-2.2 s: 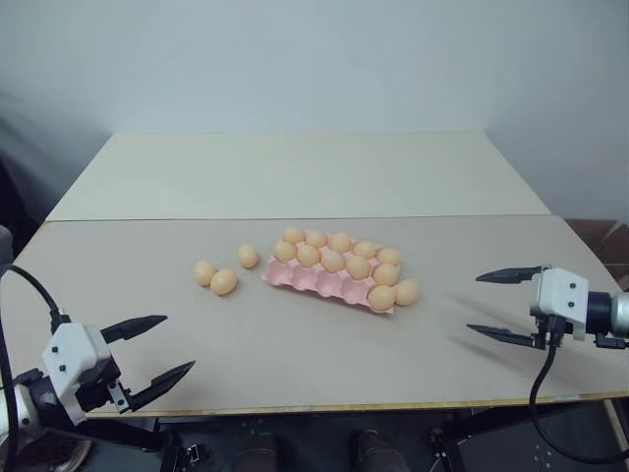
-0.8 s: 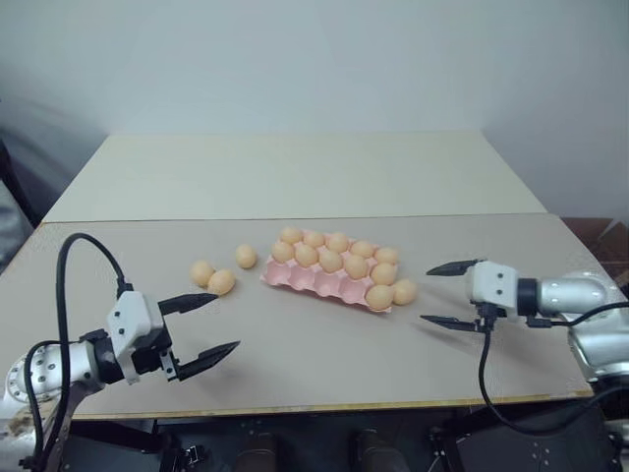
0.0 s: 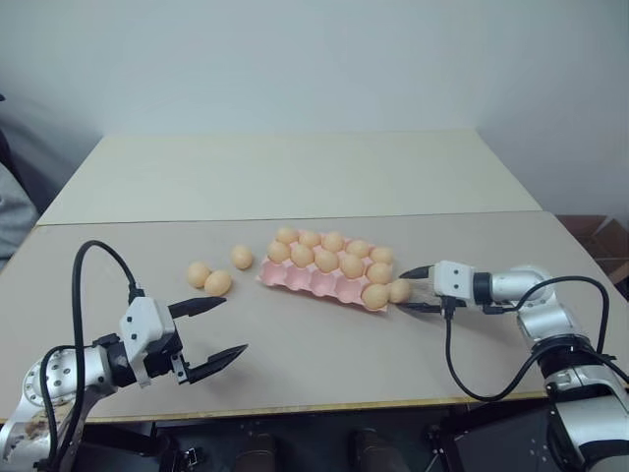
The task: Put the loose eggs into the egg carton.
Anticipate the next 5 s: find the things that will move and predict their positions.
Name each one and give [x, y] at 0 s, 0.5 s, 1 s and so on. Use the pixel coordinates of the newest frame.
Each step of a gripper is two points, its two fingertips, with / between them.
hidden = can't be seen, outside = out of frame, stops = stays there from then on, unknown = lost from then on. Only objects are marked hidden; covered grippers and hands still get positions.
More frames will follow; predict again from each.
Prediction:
light brown egg: [399, 291] [403, 283] [383, 268] [345, 276] [343, 286] [344, 286] stops
light brown egg: [200, 274] [198, 275] [195, 275] [195, 275] [195, 275] [196, 275] [200, 273] [200, 273] [200, 273] [216, 273] [257, 271]
light brown egg: [218, 283] [216, 283] [213, 283] [213, 283] [213, 283] [214, 283] [218, 282] [224, 283] [236, 280] [237, 279] [233, 282]
left gripper: [227, 299]/[248, 345] [223, 298]/[244, 343] [220, 295]/[240, 339] [210, 290]/[234, 331] [189, 285]/[221, 319] [116, 273]/[157, 302] [151, 259]/[186, 283] [183, 263]/[210, 288] [200, 260]/[220, 283] [226, 259]/[239, 277] [269, 259]/[280, 277]
right gripper: [399, 276]/[395, 304] [404, 268]/[401, 295] [383, 253]/[380, 282] [351, 255]/[349, 289] [362, 249]/[359, 293] [421, 277]/[418, 326] [421, 277]/[415, 326] [417, 277]/[411, 326] [418, 278]/[411, 326] stops

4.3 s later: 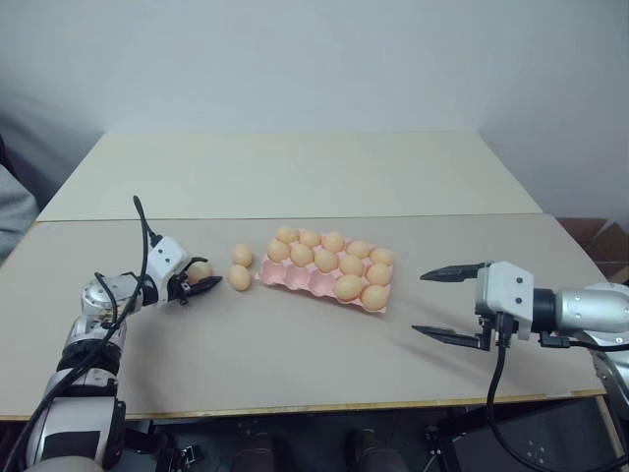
light brown egg: [200, 273] [240, 272] [281, 270] [310, 271] [321, 280] stops
light brown egg: [239, 277] [235, 281] [231, 284] hidden hidden [203, 299] [212, 289] [216, 288] [213, 290] [229, 283] [244, 275]
left gripper: [208, 260]/[223, 277] [252, 259]/[264, 277] [295, 258]/[305, 277] [326, 261]/[333, 280] [331, 246]/[343, 281] [216, 244]/[237, 281] [148, 276]/[177, 310] [165, 272]/[191, 303] [211, 266]/[236, 293] [231, 264]/[251, 288] [250, 261]/[267, 283]
right gripper: [420, 278]/[411, 326] [421, 279]/[411, 328] [423, 281]/[411, 329] [430, 282]/[415, 329] [432, 280]/[415, 326] [429, 279]/[416, 327] [421, 287]/[415, 340] [422, 285]/[416, 340] [422, 280]/[414, 333] stops

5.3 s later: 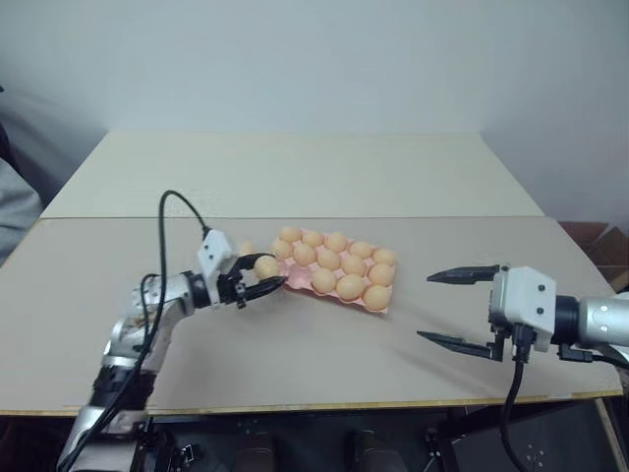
light brown egg: [266, 268] [287, 273] [295, 274] stops
light brown egg: [246, 254] [243, 255] [242, 256] [242, 256] [242, 256] [243, 255] [242, 255] [239, 253] [254, 260] [273, 270] [274, 270]
left gripper: [275, 256]/[288, 278] [295, 249]/[310, 278] [280, 244]/[300, 274] [227, 245]/[253, 269] [221, 242]/[249, 264] [239, 241]/[264, 260] [241, 243]/[262, 259] [246, 242]/[261, 257] [265, 242]/[278, 263] [248, 242]/[268, 274] [189, 243]/[210, 281]
right gripper: [427, 279]/[417, 331] [434, 279]/[421, 333] [440, 278]/[426, 333] [446, 273]/[433, 329] stops

